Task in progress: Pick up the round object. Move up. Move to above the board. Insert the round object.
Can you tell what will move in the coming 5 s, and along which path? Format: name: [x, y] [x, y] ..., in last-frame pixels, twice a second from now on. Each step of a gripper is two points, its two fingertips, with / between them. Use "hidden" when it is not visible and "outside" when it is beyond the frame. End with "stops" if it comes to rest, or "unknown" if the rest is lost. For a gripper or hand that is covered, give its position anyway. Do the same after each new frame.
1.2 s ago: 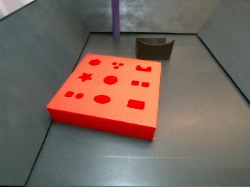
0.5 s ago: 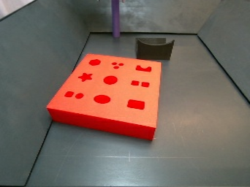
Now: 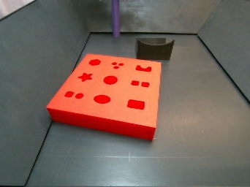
purple cylinder peg: [116, 16] [116, 16] [116, 16] [114, 16] [114, 16] [116, 9] [118, 1] [121, 0] hidden hidden [119, 0]
gripper: [124, 2]/[104, 1] [124, 10]/[104, 9] [125, 11]/[105, 11] [119, 11]/[110, 10] [120, 11]/[111, 11] [119, 3]/[110, 3] outside outside outside outside outside

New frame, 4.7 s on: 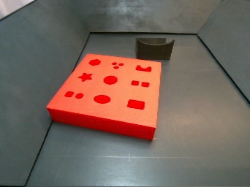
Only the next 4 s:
purple cylinder peg: hidden [119, 0] [117, 0] [112, 6] [108, 12] [108, 31] [110, 47] [110, 49] [107, 61]
gripper: outside outside outside outside outside [119, 19]/[100, 17] [119, 38]/[102, 37] [118, 42]/[101, 41] [115, 56]/[98, 54]

